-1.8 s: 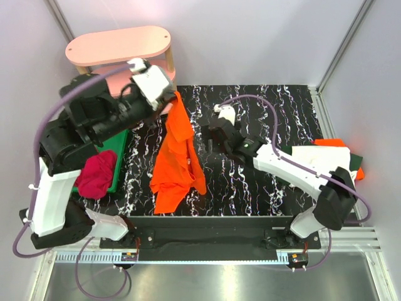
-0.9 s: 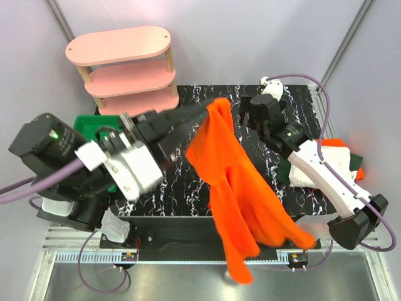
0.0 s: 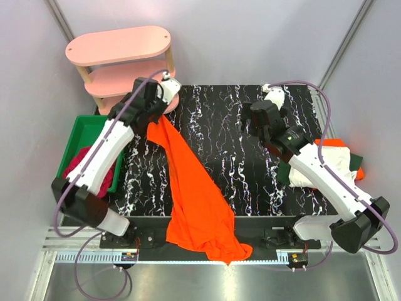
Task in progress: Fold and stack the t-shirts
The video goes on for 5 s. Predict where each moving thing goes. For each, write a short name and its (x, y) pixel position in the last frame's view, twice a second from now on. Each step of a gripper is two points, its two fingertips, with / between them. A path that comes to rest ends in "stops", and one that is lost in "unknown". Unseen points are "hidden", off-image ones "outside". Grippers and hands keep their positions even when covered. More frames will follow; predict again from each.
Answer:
orange t-shirt: (197, 202) (187, 185) (185, 187) (185, 187) (185, 187) (185, 187) (185, 187) (189, 184) (197, 176) (200, 172) (200, 172)
left gripper: (154, 121)/(159, 120) (142, 108)/(149, 108) (135, 112)/(152, 114) (136, 124)/(152, 127) (136, 137)/(152, 140) (137, 142)/(152, 145) (137, 146)/(152, 149) (136, 147)/(151, 150) (135, 147)/(150, 150) (136, 143)/(151, 145) (138, 134)/(153, 136)
right gripper: (242, 130)/(255, 134) (236, 148)/(249, 150) (217, 178)/(228, 176) (208, 202)/(216, 195) (200, 225)/(203, 214) (192, 230)/(195, 218) (186, 230)/(189, 218) (197, 203)/(200, 194) (222, 145)/(226, 142) (236, 126)/(240, 125) (242, 133)/(245, 133)

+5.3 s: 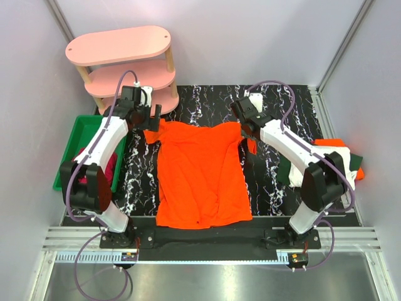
orange t-shirt: (200, 172) (200, 172) (200, 172) (200, 172) (200, 172) (200, 172) (199, 169) (195, 162) (193, 155) (191, 147) (229, 148)
left gripper: (140, 129)/(155, 131) (157, 140)/(171, 146) (175, 152)/(188, 162) (211, 194)/(226, 196) (236, 220)/(250, 217) (241, 220)/(249, 219) (230, 204)/(234, 204) (202, 173)/(206, 174) (155, 144)/(159, 145) (96, 130)/(100, 130) (114, 122)/(119, 123)
right gripper: (244, 137)/(248, 137) (241, 131)/(245, 130) (239, 124)/(243, 123) (252, 124)/(256, 123) (256, 127)/(259, 126) (257, 129)/(261, 128) (258, 130)/(262, 130) (259, 131)/(262, 131) (258, 129)/(262, 128) (257, 120)/(261, 120) (267, 121)/(270, 121)

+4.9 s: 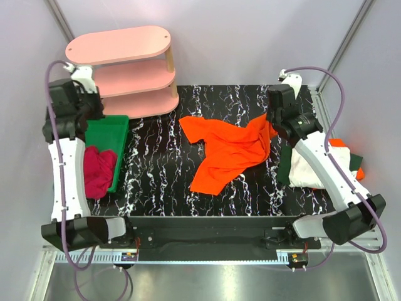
orange t-shirt: (229, 148) (230, 150) (230, 150) (230, 150) (226, 149) (212, 147) (204, 146) (202, 147) stops
left gripper: (98, 118)/(103, 118) (164, 135)/(174, 139) (217, 150)/(226, 157) (220, 154)/(229, 160) (213, 157)/(219, 160) (187, 154)/(192, 155) (170, 149)/(176, 152) (172, 138)/(181, 142) (178, 134)/(188, 139) (190, 143)/(198, 147) (199, 148)/(204, 150)
right gripper: (268, 120)/(271, 120) (264, 126)/(267, 126) (262, 127)/(265, 127) (262, 129)/(265, 129) (262, 130)/(265, 130) (261, 132)/(264, 132) (260, 133)/(263, 133) (259, 135)/(262, 135) stops

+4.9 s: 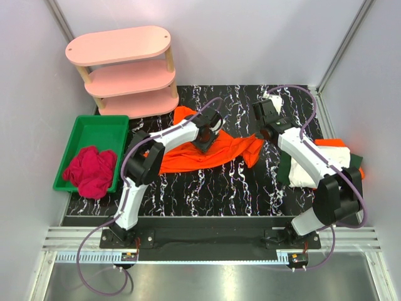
orange t-shirt: (200, 147) (200, 146) (198, 144) (191, 131) (184, 122) (194, 126) (200, 142) (209, 127) (222, 95) (213, 133) (207, 164)
left gripper: (199, 149)/(205, 152) (198, 143)/(201, 145) (168, 127)/(172, 128) (141, 109)/(144, 111) (118, 101)/(121, 102) (99, 106)/(100, 109) (105, 105)/(107, 108) (115, 93)/(117, 97) (117, 83)/(119, 86) (117, 115)/(118, 118) (127, 128)/(128, 131)
right gripper: (257, 136)/(260, 136) (257, 136)/(260, 136) (256, 136)/(259, 136) (261, 121)/(264, 122) (267, 104)/(269, 106) (289, 89)/(290, 92) (288, 87)/(289, 92) (288, 88)/(288, 93) (297, 88)/(297, 93) (298, 100)/(298, 104) (286, 105)/(287, 109)

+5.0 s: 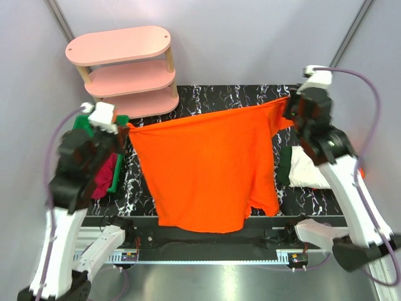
orange t-shirt: (207, 164) (210, 165) (211, 157) (212, 149) (212, 148) (212, 151) stops
left gripper: (126, 128)/(128, 131) (146, 133)/(149, 133) (152, 124)/(155, 123) (156, 113)/(159, 113) (158, 111)/(161, 111) (160, 111)/(163, 111) (161, 112)/(165, 112) (162, 113)/(166, 113) stops
right gripper: (287, 105)/(288, 108) (258, 111)/(261, 111) (256, 106)/(259, 107) (256, 101)/(259, 102) (254, 102)/(258, 103) (253, 107)/(258, 109) (251, 108)/(260, 112) (250, 106)/(260, 110) (249, 105)/(259, 110) (253, 104)/(263, 109) (259, 99)/(269, 103)

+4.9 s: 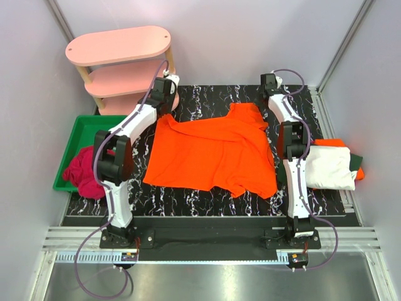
orange t-shirt: (212, 152) (212, 152) (209, 153) (202, 159) (202, 161) (202, 161) (202, 161) (202, 161) (202, 160) (203, 158) (204, 151)
left gripper: (166, 115)/(169, 115) (164, 111)/(167, 111) (159, 111)/(163, 111) (148, 119)/(152, 119) (157, 125)/(160, 125) (159, 126)/(162, 126) (160, 125)/(164, 125) (160, 125)/(164, 125) (160, 125)/(164, 125) (159, 125)/(162, 125) (148, 120)/(151, 120)
right gripper: (257, 101)/(267, 105) (263, 95)/(273, 99) (267, 91)/(277, 94) (265, 95)/(276, 99) (248, 100)/(260, 102) (239, 107)/(251, 110) (234, 112)/(246, 115) (235, 114)/(243, 117) (236, 114)/(239, 115) (237, 103)/(241, 105) (249, 96)/(252, 98)

